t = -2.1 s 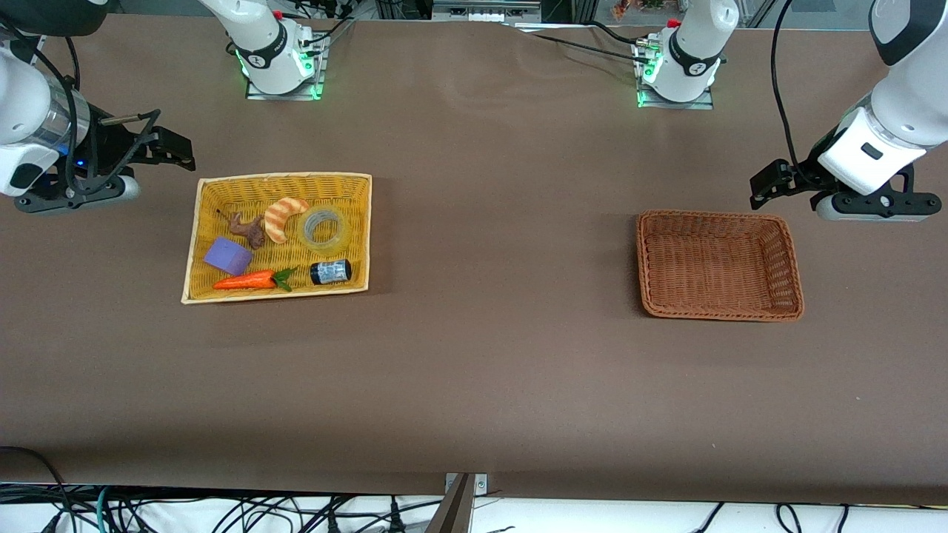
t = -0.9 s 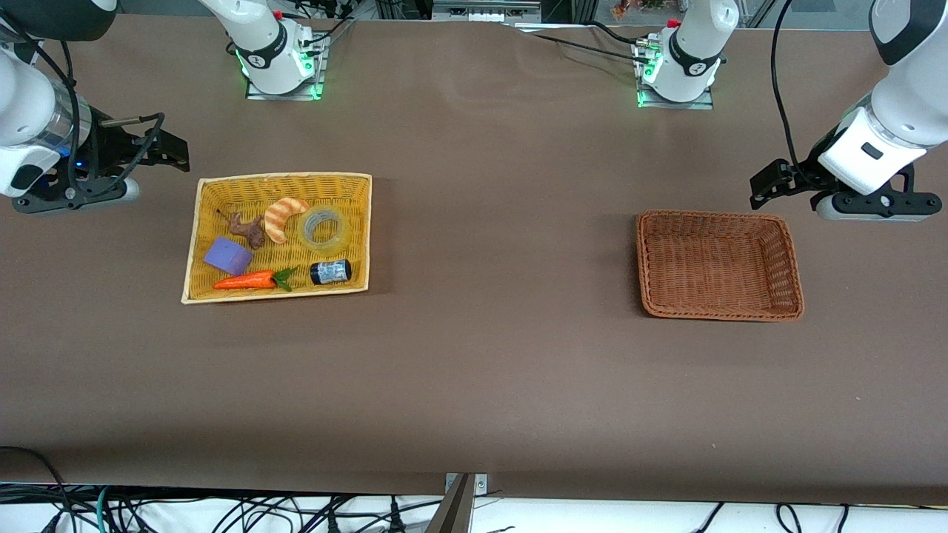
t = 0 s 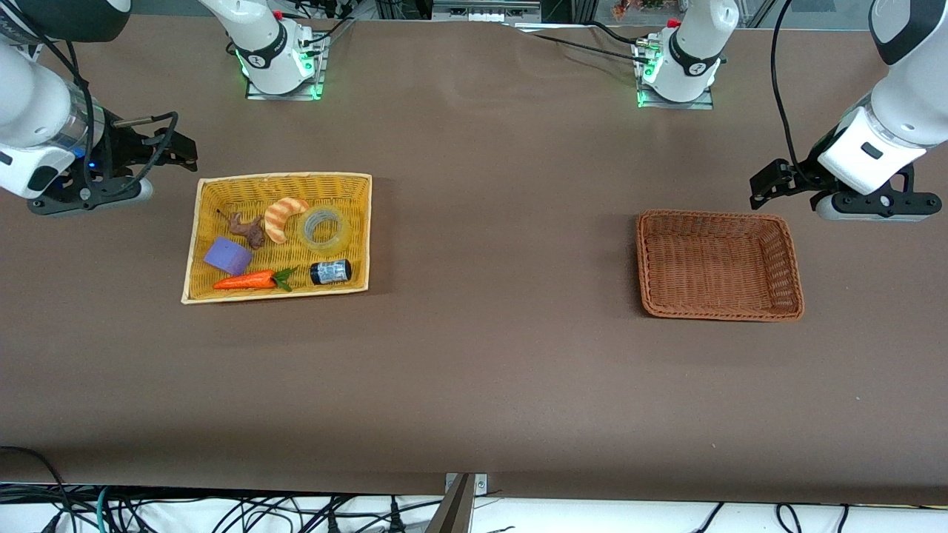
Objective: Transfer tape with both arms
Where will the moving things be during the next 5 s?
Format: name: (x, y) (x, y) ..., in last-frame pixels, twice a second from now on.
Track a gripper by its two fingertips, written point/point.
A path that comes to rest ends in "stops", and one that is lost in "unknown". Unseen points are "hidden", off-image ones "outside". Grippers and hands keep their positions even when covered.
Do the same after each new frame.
yellow tape roll: (321, 228) (321, 228) (321, 228) (321, 228) (321, 228) (321, 228) (321, 228) (322, 227) (324, 224) (354, 222) (443, 217)
robot's right gripper: (135, 177)/(192, 167) (145, 179)/(201, 168) (153, 184)/(208, 173) (187, 215)/(237, 204) (261, 229)/(302, 221) (274, 218)/(312, 211) (280, 225)/(317, 219) (298, 225)/(310, 224) (295, 226)/(303, 225) (319, 223)/(328, 222) (414, 214)/(422, 215)

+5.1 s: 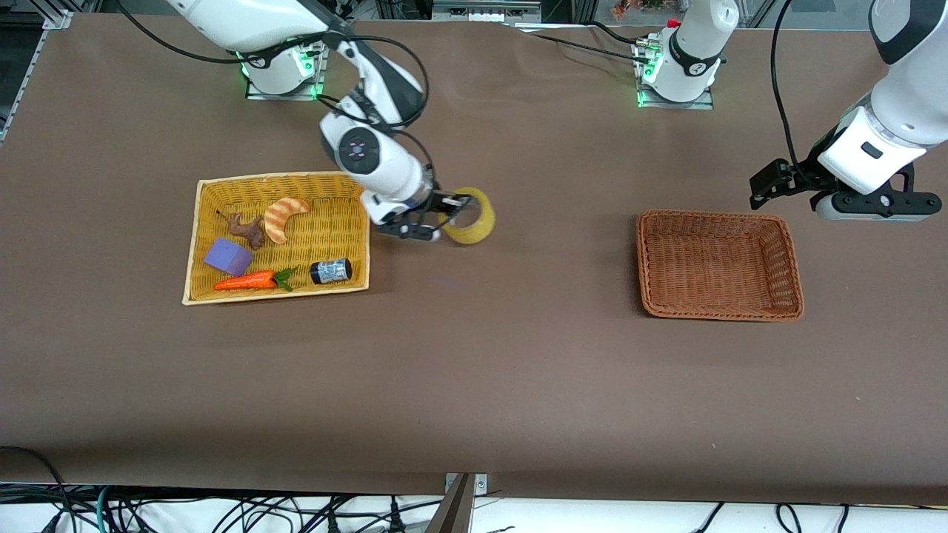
yellow tape roll: (468, 216) (513, 221) (529, 225) (529, 227) (529, 227) (529, 227) (529, 227) (529, 227) (593, 229) (672, 239) (690, 262)
robot's left gripper: (754, 203)/(809, 205) (754, 203)/(809, 205) (748, 201)/(803, 203) (728, 188)/(780, 192) (613, 175)/(660, 192) (534, 210)/(570, 230) (542, 215)/(574, 236) (537, 230)/(551, 241) (582, 227)/(590, 231) (708, 243)/(719, 246) (704, 261)/(716, 264)
robot's right gripper: (441, 212)/(449, 213) (505, 212)/(514, 214) (504, 220)/(519, 224) (439, 220)/(479, 231) (304, 210)/(353, 212) (160, 204)/(210, 198) (166, 207)/(216, 200) stops

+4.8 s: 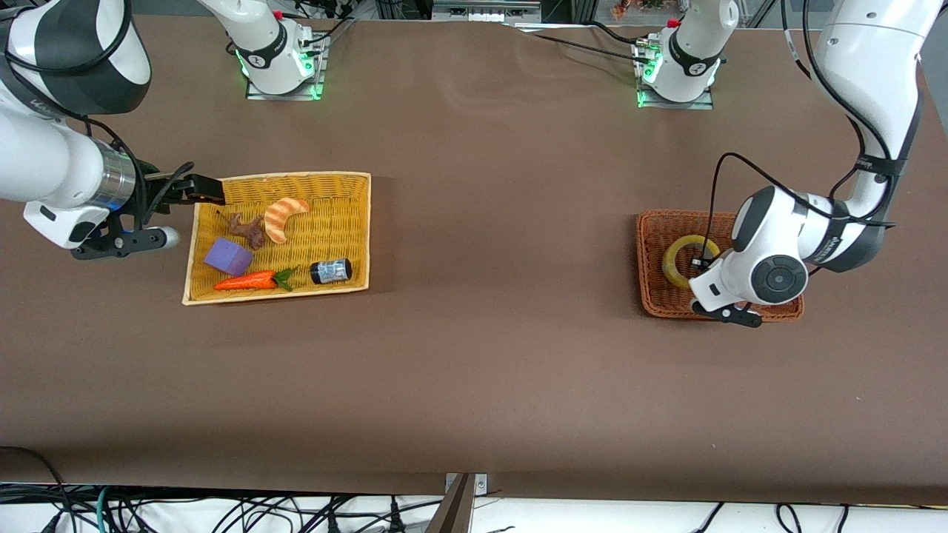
robot's left gripper: (709, 264)/(718, 266) (705, 265)/(738, 272) (761, 243)/(824, 250) (786, 214)/(850, 220) (778, 215)/(840, 221) (778, 209)/(839, 215) (783, 209)/(844, 214) (780, 201)/(841, 206) stops

